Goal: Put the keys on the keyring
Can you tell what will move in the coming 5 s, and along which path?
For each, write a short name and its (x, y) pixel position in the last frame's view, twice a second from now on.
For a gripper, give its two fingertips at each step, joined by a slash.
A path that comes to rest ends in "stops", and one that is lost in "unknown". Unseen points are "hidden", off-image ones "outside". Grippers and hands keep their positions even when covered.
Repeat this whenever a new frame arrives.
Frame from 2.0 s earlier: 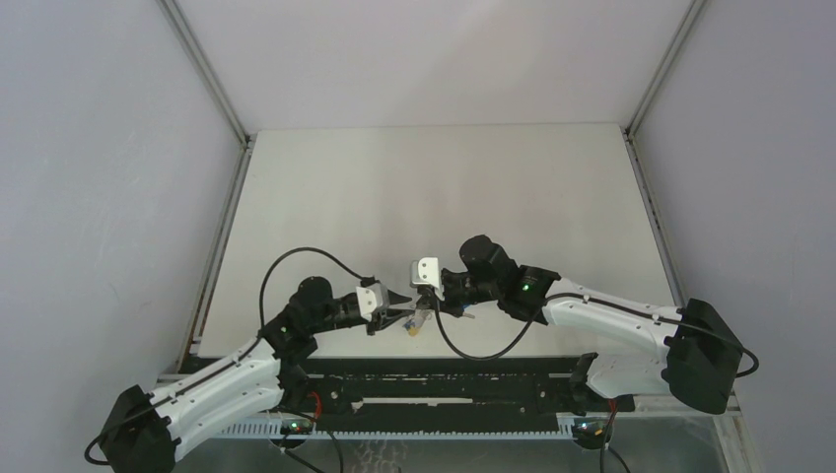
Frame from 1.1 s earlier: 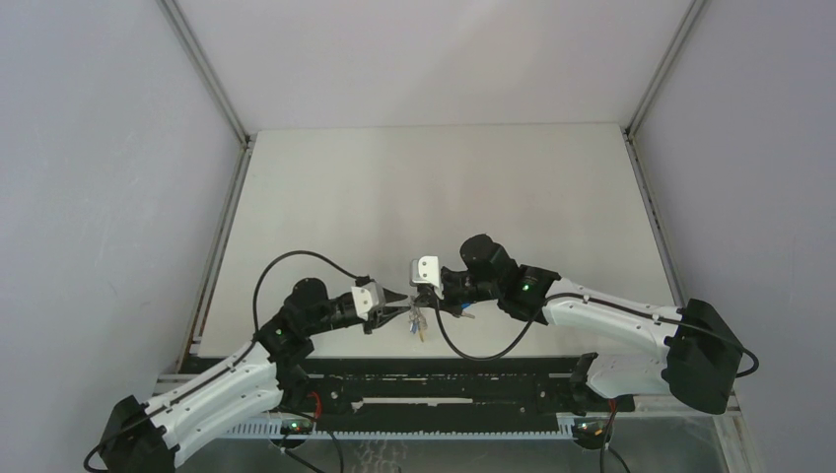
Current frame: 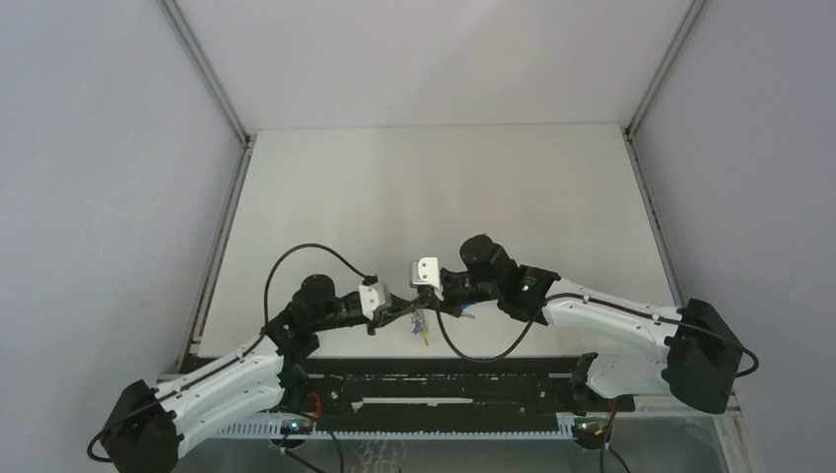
keyring with blue and yellow keys: (419, 321) (418, 321) (411, 316) (406, 304) (402, 304) (403, 304) (404, 304) (401, 301) (400, 299) (392, 292) (389, 290)
robot's left gripper: (413, 304)/(414, 307) (414, 306)/(414, 306) (406, 300)/(406, 300) (397, 289)/(397, 289) (393, 287)/(393, 287) (393, 287)/(393, 287) (393, 287)/(393, 287) (393, 286)/(393, 286) (391, 285)/(391, 285) (384, 278)/(384, 278) (380, 276)/(380, 276)
robot's right gripper: (412, 306)/(412, 305) (411, 307)/(411, 307) (422, 302)/(424, 296) (449, 295)/(452, 291) (456, 305)/(459, 301) (453, 306)/(456, 303) (453, 307)/(454, 306) (449, 304)/(450, 303) (450, 313)/(452, 311) stops

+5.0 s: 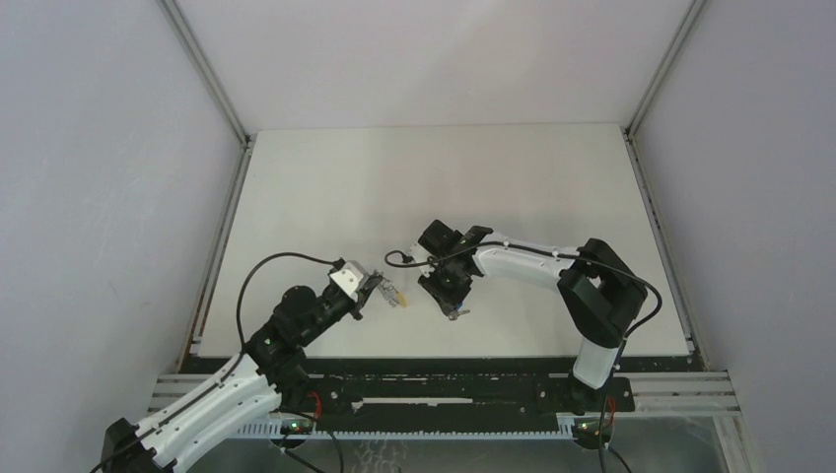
keyring with blue and yellow keys: (389, 290) (387, 289) (387, 290) (389, 292) (392, 291) (398, 288) (405, 284) (417, 277) stops
blue-headed key: (456, 311) (456, 310) (453, 307) (450, 304) (448, 292) (449, 266) (449, 245) (445, 256) (438, 268) (430, 272) (426, 269)
robot's left gripper: (380, 276)/(380, 276) (378, 276)/(378, 276) (378, 276)/(378, 276) (378, 276)/(378, 276) (386, 283)/(386, 283) (390, 279)/(390, 279) (398, 263)/(398, 263) (414, 251)/(414, 251) (416, 264)/(416, 264) stops
robot's right gripper: (446, 311)/(449, 307) (444, 305)/(448, 301) (445, 307)/(447, 304) (447, 309)/(448, 309) (441, 287)/(441, 287) (438, 261)/(439, 261) (443, 234)/(443, 233) (442, 244)/(442, 244) (438, 260)/(438, 259) (430, 261)/(429, 260) (424, 261)/(424, 260)

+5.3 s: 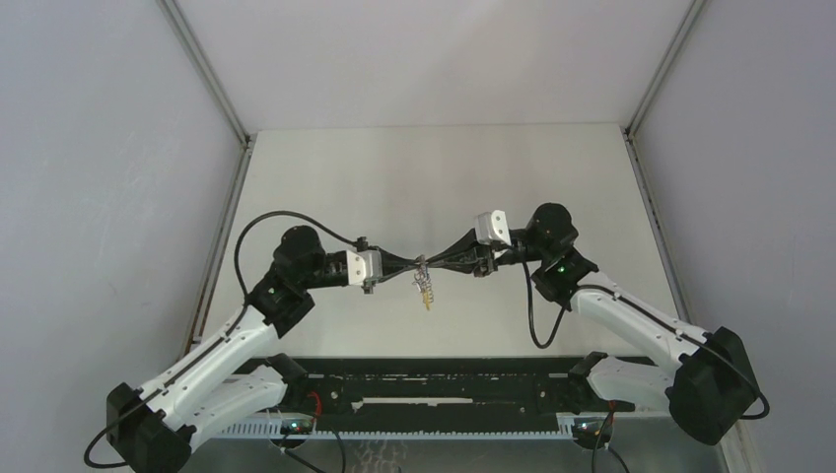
robot's right gripper: (425, 263)/(425, 262) (425, 265)/(425, 264) (426, 268)/(426, 267) (425, 267)/(425, 267) (424, 268)/(424, 268) (422, 268)/(422, 267) (423, 268)/(423, 267) (419, 262)/(419, 261) (419, 249)/(419, 248) (423, 235)/(424, 234) (432, 243)/(432, 242)

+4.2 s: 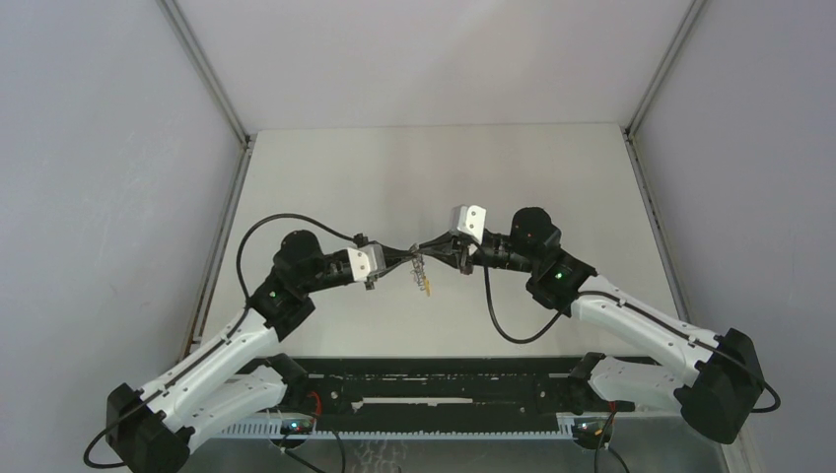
keyring with blue and yellow keys: (419, 269) (421, 276) (423, 282) stops
blue-headed key: (421, 257) (424, 262) (428, 266) (430, 271) (430, 274) (430, 271) stops
robot's left gripper: (417, 255)/(417, 255) (417, 260)/(417, 260) (421, 268)/(421, 268) (422, 271)/(422, 271) (423, 271)/(423, 271) (424, 271)/(424, 271) (424, 270)/(424, 270) (424, 269)/(424, 269) (423, 270)/(423, 270) (421, 269)/(421, 269) (419, 262)/(419, 262)
robot's right gripper: (420, 245)/(420, 244) (426, 232)/(426, 231) (433, 253)/(433, 252) (430, 262)/(430, 262) (429, 265)/(429, 265) (432, 262)/(432, 261) (429, 266)/(429, 265) (429, 266)/(429, 266) (424, 265)/(424, 264) (420, 261)/(420, 260) (418, 258)/(418, 258)

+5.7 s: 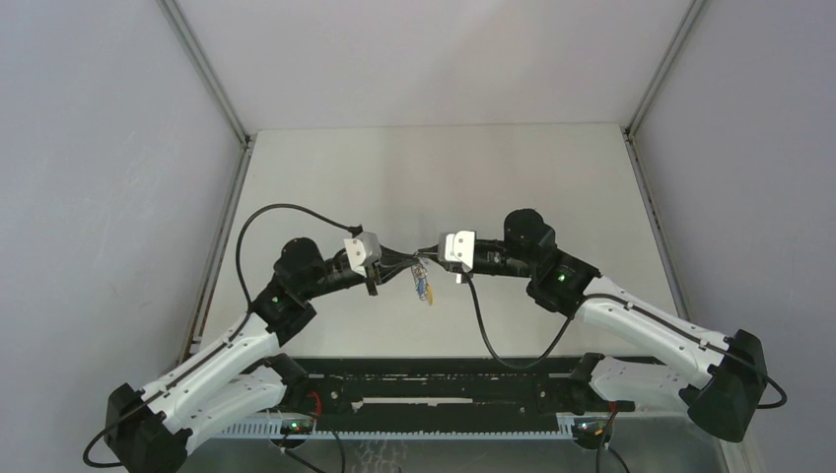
keyring with blue and yellow keys: (422, 280) (418, 272) (414, 267) (415, 267) (417, 267) (418, 269) (420, 274) (421, 279) (427, 271) (435, 279) (438, 287)
blue-headed key: (423, 263) (422, 260) (421, 259) (422, 260) (424, 261) (426, 262) (425, 264) (425, 267) (431, 259) (441, 268) (444, 277)
robot's right gripper: (417, 254)/(417, 254) (419, 257)/(419, 256) (417, 262)/(417, 261) (425, 266)/(424, 262) (437, 252)/(437, 244) (428, 257)/(427, 250) (424, 257)/(423, 251) (421, 259)/(421, 257) (427, 248)/(427, 247) (440, 256)/(440, 255) (436, 266)/(436, 266)

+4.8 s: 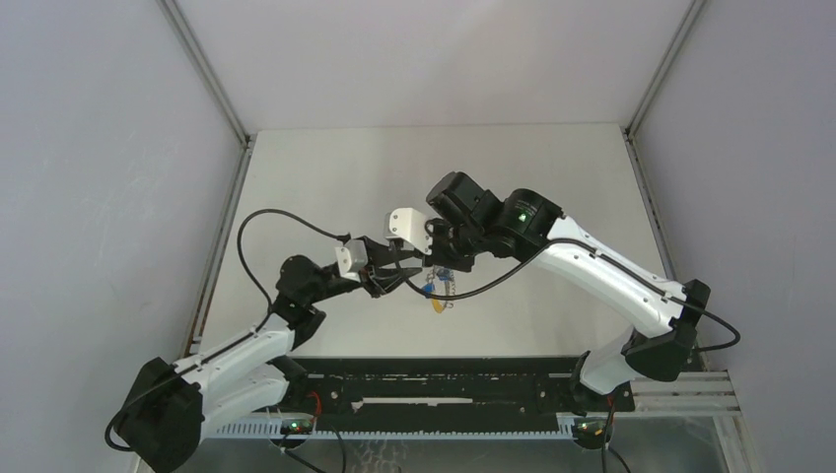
robot's left gripper: (417, 253)/(421, 266) (424, 262)/(426, 272) (430, 272)/(431, 275) (431, 273)/(431, 273) (427, 266)/(427, 266) (422, 261)/(422, 261) (422, 262)/(422, 262) (422, 264)/(422, 264) (423, 263)/(423, 269) stops
robot's right gripper: (439, 261)/(439, 260) (435, 270)/(435, 269) (433, 270)/(433, 269) (434, 274)/(434, 271) (454, 250)/(455, 242) (435, 261)/(435, 254) (428, 260)/(428, 255) (426, 265)/(426, 263) (430, 267)/(430, 266) stops

